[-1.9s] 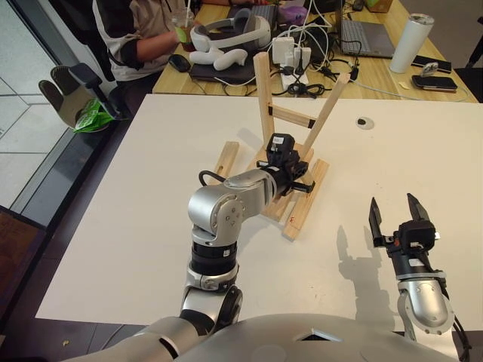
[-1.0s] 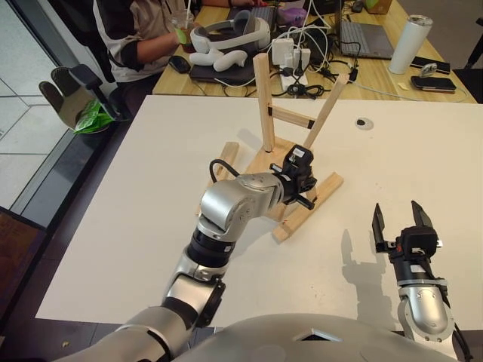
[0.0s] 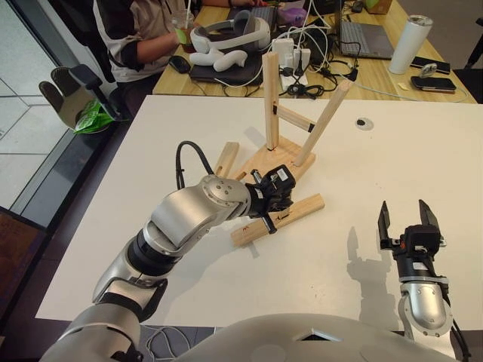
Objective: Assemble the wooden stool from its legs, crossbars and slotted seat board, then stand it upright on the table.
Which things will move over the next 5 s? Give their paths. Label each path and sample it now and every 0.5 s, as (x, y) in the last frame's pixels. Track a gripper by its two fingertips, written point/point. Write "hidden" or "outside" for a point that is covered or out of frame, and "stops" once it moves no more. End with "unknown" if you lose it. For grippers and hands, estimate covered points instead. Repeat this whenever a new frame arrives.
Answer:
left gripper: (284, 193)/(291, 203) (286, 193)/(294, 202) (288, 167)/(295, 177) (319, 130)/(330, 137) (331, 117)/(344, 124) (333, 143)/(343, 151) (327, 160)/(337, 169) (317, 161)/(326, 169) (278, 104)/(289, 112) (240, 214)/(246, 224) (307, 190)/(315, 199)
right gripper: (384, 201)/(420, 199) (380, 199)/(415, 198) (382, 199)/(417, 198) (377, 193)/(412, 190) (376, 185)/(411, 179) (376, 179)/(411, 172) (376, 177)/(410, 170) (376, 177)/(410, 170) (380, 178)/(414, 170) (368, 161)/(404, 156) (369, 159)/(406, 154)

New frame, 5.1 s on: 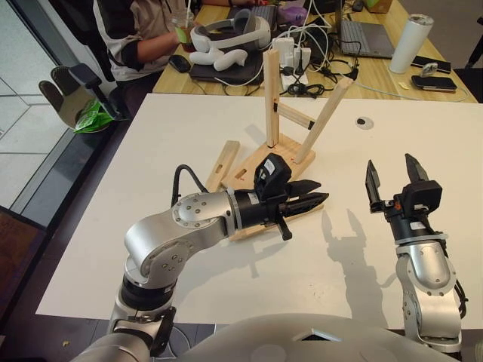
slotted wooden leg marked 3: (277, 218) (277, 216) (276, 213) (275, 212) (274, 212) (278, 213) (282, 215) (275, 203) (251, 170) (232, 128) (229, 64)
short wooden crossbar with black-taped ends: (281, 199) (272, 198) (265, 189) (263, 186) (262, 185) (260, 188) (258, 191) (247, 178) (220, 141) (198, 111) hidden
left gripper: (321, 185)/(329, 195) (281, 186)/(288, 195) (284, 155)/(292, 165) (294, 179)/(301, 188) (302, 198)/(309, 206) (300, 195)/(308, 202) (299, 192)/(308, 199) (289, 177)/(299, 184) (265, 144)/(275, 153) (245, 95)/(256, 105) (235, 5)/(252, 10)
right gripper: (370, 159)/(406, 153) (371, 159)/(406, 152) (373, 161)/(408, 155) (376, 159)/(412, 154) (378, 157)/(415, 152) (379, 156)/(416, 151) (380, 155)/(417, 149) (381, 155)/(418, 149) (383, 157)/(420, 151) (353, 165)/(384, 155) (243, 196)/(249, 171)

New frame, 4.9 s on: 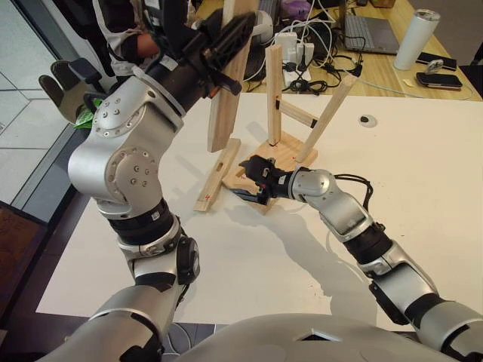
slotted wooden seat board with two braced legs: (285, 145) (283, 143) (287, 145) (292, 147) (296, 148) stops
slotted wooden leg marked 3: (231, 66) (220, 57) (234, 65) (249, 71) (275, 76) (294, 81) (300, 91) (296, 81) (294, 57) (297, 48) (281, 48)
short wooden crossbar with black-taped ends: hidden hidden hidden hidden hidden hidden hidden hidden (344, 30) (342, 22) (326, 20)
left gripper: (239, 7)/(255, 13) (222, 0)/(239, 0) (232, 1)/(249, 2) (240, 2)/(258, 3) (266, 0)/(289, 0) (293, 0)/(318, 0) (296, 5)/(332, 11) (238, 2)/(278, 5) (194, 0)/(239, 0) (225, 0)/(271, 0) (236, 3)/(277, 1)
right gripper: (229, 189)/(239, 164) (297, 222)/(291, 198) (296, 222)/(291, 198) (295, 213)/(292, 190) (303, 153)/(299, 133) (292, 139)/(298, 118) (278, 150)/(292, 133) (274, 135)/(286, 123) (286, 89)/(302, 80) (298, 66)/(314, 53) (296, 64)/(309, 49)

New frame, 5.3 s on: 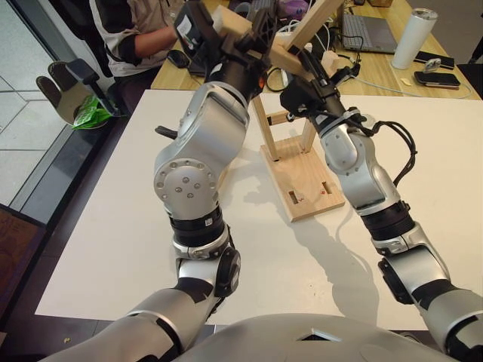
slotted wooden seat board with two braced legs: (296, 148) (296, 148) (296, 148) (296, 148) (295, 146) (291, 135) (290, 132) (286, 132) (286, 134) (288, 141) (290, 142)
slotted wooden leg marked 3: (269, 50) (267, 51) (261, 55) (240, 47) (240, 68) (241, 87) (231, 121) (229, 125) (233, 138) (238, 142) (243, 144)
short wooden crossbar with black-taped ends: (315, 20) (311, 19) (307, 22) (282, 24) (296, 86) (291, 110) (272, 132) (268, 131) (271, 148) (275, 159) (278, 159)
left gripper: (238, 6)/(274, 2) (230, 13)/(246, 4) (221, 10)/(237, 3) (194, 2)/(209, 1) (219, 16)/(236, 12) (228, 42)/(245, 41) (217, 81)/(232, 81) (212, 87)/(227, 85) (220, 103)/(234, 103) (231, 110)/(245, 111) (235, 111)/(249, 112)
right gripper: (294, 65)/(303, 50) (294, 64)/(303, 48) (288, 85)/(301, 64) (289, 153)/(311, 118) (308, 229)/(315, 190) (275, 210)/(283, 178) (297, 192)/(319, 177) (287, 194)/(312, 183) (296, 183)/(321, 175) (302, 182)/(328, 175) (311, 181)/(341, 173)

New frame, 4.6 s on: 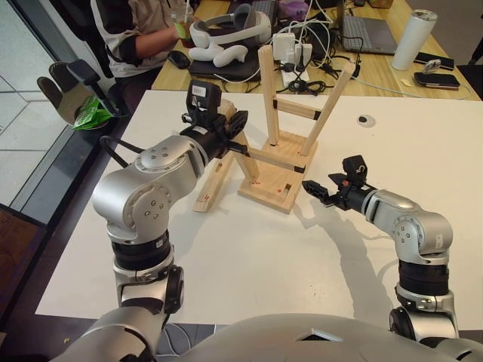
slotted wooden seat board with two braced legs: (289, 143) (291, 142) (292, 141) (293, 140) (292, 140) (292, 138) (288, 138) (288, 138) (292, 140) (297, 141) (302, 143)
slotted wooden leg marked 3: (239, 142) (243, 145) (246, 146) (240, 140) (241, 144) (240, 141) (233, 137) (229, 135) (231, 134) (236, 133) (240, 132)
short wooden crossbar with black-taped ends: (275, 160) (279, 158) (282, 157) (281, 155) (280, 157) (279, 156) (266, 159) (262, 159) (264, 160) (267, 161) (269, 161)
left gripper: (233, 110)/(248, 112) (235, 112)/(249, 112) (231, 107)/(248, 107) (206, 78)/(237, 76) (226, 76)/(259, 81) (183, 16)/(224, 17) (214, 59)/(247, 62) (145, 47)/(181, 46) (139, 48)/(176, 47) (156, 59)/(194, 58) (174, 69)/(212, 69)
right gripper: (303, 183)/(328, 175) (314, 180)/(344, 172) (329, 176)/(365, 169) (364, 163)/(408, 167) (363, 163)/(408, 169) (360, 164)/(405, 170) (360, 164)/(405, 170) (319, 170)/(356, 162) (298, 175)/(327, 162) (285, 179)/(306, 164) (272, 184)/(285, 166)

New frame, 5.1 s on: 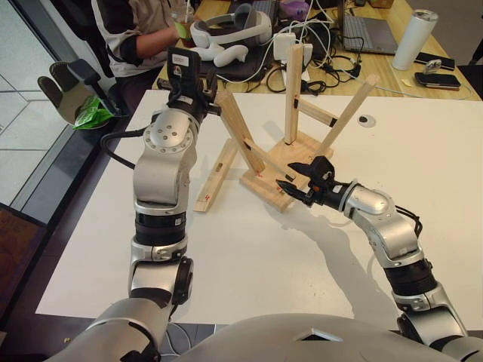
slotted wooden seat board with two braced legs: (302, 143) (304, 142) (304, 136) (304, 132) (306, 123) (313, 110) (324, 115) (324, 115) (324, 115) (322, 115) (317, 116)
slotted wooden leg marked 3: (240, 132) (244, 132) (247, 125) (249, 122) (251, 124) (263, 121) (285, 112) (284, 112) (282, 111) (280, 110) (266, 101)
short wooden crossbar with black-taped ends: (270, 161) (275, 160) (278, 142) (282, 135) (284, 142) (295, 139) (317, 126) (328, 129) (321, 113) (324, 93) (315, 93)
left gripper: (174, 70)/(213, 70) (180, 69)/(219, 69) (183, 70)/(221, 71) (185, 71)/(223, 72) (180, 76)/(217, 77) (171, 82)/(208, 83) (180, 86)/(218, 86) (212, 84)/(243, 87) (187, 22)/(220, 27) (303, 76)/(310, 99) (287, 105)/(295, 124)
right gripper: (275, 180)/(288, 164) (287, 173)/(293, 167) (280, 143)/(285, 137) (280, 130)/(284, 124) (285, 140)/(289, 134) (299, 135)/(302, 129) (330, 120)/(333, 114) (338, 123)/(342, 117) (329, 109)/(333, 102) (334, 90)/(339, 83) (325, 89)/(330, 82)

